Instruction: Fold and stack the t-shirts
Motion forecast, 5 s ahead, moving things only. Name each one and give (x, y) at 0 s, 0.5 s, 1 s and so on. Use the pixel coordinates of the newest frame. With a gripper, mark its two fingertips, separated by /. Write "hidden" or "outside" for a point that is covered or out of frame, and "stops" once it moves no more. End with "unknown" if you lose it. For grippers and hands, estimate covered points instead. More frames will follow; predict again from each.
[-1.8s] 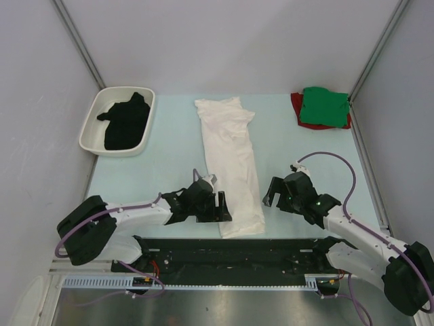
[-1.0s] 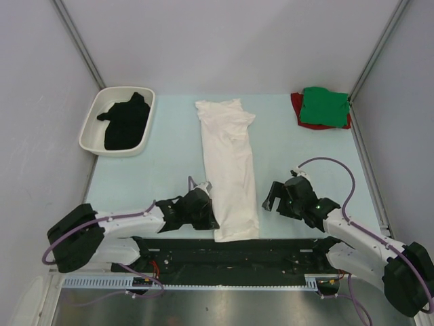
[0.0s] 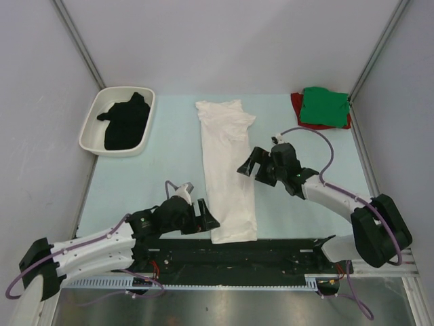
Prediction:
robot's right gripper: (238, 171)/(255, 178) (220, 189)/(238, 192) (229, 191)/(248, 194) (229, 204)/(248, 206) (228, 215)/(247, 216) (230, 223)/(247, 224) (241, 222)/(246, 223) (241, 229)/(246, 229) (233, 223)/(233, 223) (220, 225)/(220, 225) (208, 218)/(208, 218)

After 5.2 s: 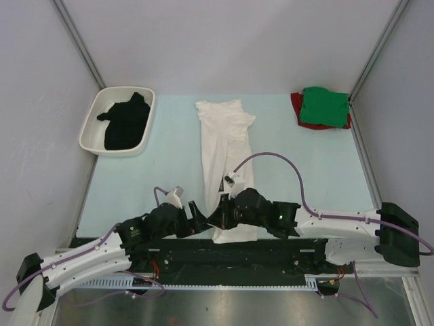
robot's left gripper: (198, 228)/(213, 224) (197, 229)/(213, 225) (197, 229)/(213, 225) (196, 231)/(212, 227) (196, 236)/(210, 232) (204, 236)/(212, 234) (210, 236)/(216, 235) (211, 234)/(211, 234) (208, 236)/(208, 236) stops
robot's right gripper: (208, 220)/(208, 220) (218, 226)/(218, 226) (232, 234)/(232, 234) (237, 233)/(255, 229) (243, 225)/(266, 222) (250, 228)/(272, 227) (249, 232)/(271, 232) (246, 234)/(266, 235) (246, 235)/(255, 237) (247, 236)/(249, 236) (252, 241)/(252, 241)

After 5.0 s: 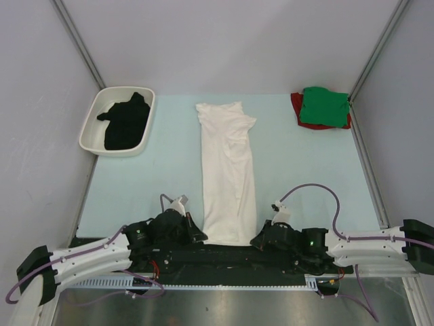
white t-shirt: (228, 173) (228, 170) (227, 156) (227, 153) stops
robot's left gripper: (206, 236)/(206, 236) (207, 230)/(207, 230) (207, 197)/(207, 197) (209, 173)/(209, 173) (202, 166)/(215, 160) (189, 139)/(203, 128) (192, 188)/(208, 181) (205, 190)/(217, 182) (207, 195)/(215, 191) (212, 195)/(213, 195) (210, 197)/(211, 197)
robot's right gripper: (252, 242)/(252, 242) (250, 230)/(250, 230) (253, 197)/(253, 197) (246, 174)/(246, 174) (246, 163)/(246, 163) (245, 129)/(260, 138) (254, 168)/(273, 174) (258, 180)/(278, 185) (258, 183)/(278, 189) (258, 190)/(277, 195) (249, 185)/(260, 193)

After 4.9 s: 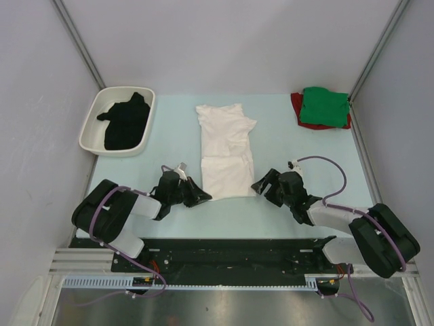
white t-shirt: (227, 151) (227, 151) (226, 152) (226, 158) (226, 173) (226, 164) (226, 155) (226, 149) stops
robot's left gripper: (211, 197)/(211, 197) (210, 197)/(211, 197) (209, 199)/(210, 199) (208, 201)/(208, 201) (203, 218)/(203, 218) (207, 187)/(207, 187) (203, 155)/(203, 155) (210, 132)/(210, 132) (192, 131)/(205, 121) (195, 153)/(210, 145) (187, 186)/(202, 178)
robot's right gripper: (252, 186)/(265, 194) (246, 191)/(251, 196) (250, 191)/(254, 194) (250, 197)/(250, 197) (251, 215)/(251, 215) (255, 182)/(255, 182) (248, 146)/(248, 146) (251, 130)/(251, 130) (235, 110)/(247, 119) (232, 117)/(249, 120) (220, 156)/(240, 149)

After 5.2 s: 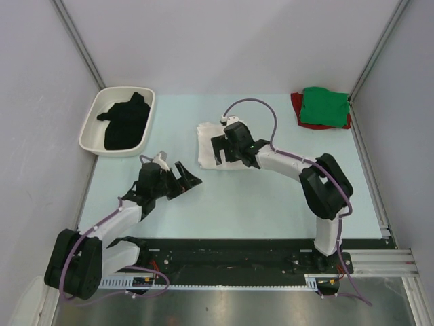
white t-shirt: (226, 145) (226, 146) (226, 146) (226, 146) (226, 146) (225, 146) (223, 147) (221, 149) (219, 152) (219, 155) (220, 158)
robot's left gripper: (186, 189)/(200, 180) (184, 191)/(199, 182) (189, 159)/(208, 157) (213, 159)/(229, 176) (218, 159)/(225, 178) (230, 153)/(236, 168) (231, 161)/(231, 161) (225, 163)/(225, 163) (223, 167)/(223, 167) stops
robot's right gripper: (216, 158)/(237, 152) (211, 164)/(231, 156) (224, 142)/(247, 137) (280, 123)/(305, 128) (271, 149)/(293, 154) (270, 148)/(291, 154) (263, 149)/(283, 155) (253, 150)/(267, 161) (250, 159)/(257, 175) (243, 158)/(248, 174) (235, 152)/(240, 168)

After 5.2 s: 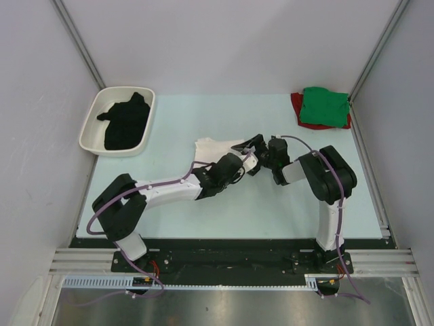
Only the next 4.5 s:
white t-shirt: (220, 160) (219, 162) (240, 147) (266, 129) (284, 112) (299, 100) (308, 98) (313, 101) (318, 104) (320, 104)
robot's left gripper: (226, 170)/(226, 170) (225, 175)/(225, 175) (219, 175)/(231, 186) (227, 193)/(244, 209) (231, 197)/(247, 213) (232, 201)/(248, 217) (234, 203)/(249, 219) stops
robot's right gripper: (233, 147)/(238, 163) (232, 155)/(234, 159) (238, 146)/(238, 146) (281, 109)/(282, 109) (293, 94)/(294, 94) (308, 86)/(308, 86) (329, 74)/(329, 74) (341, 79)/(342, 79) (328, 91)/(339, 104) (337, 60)/(356, 72)

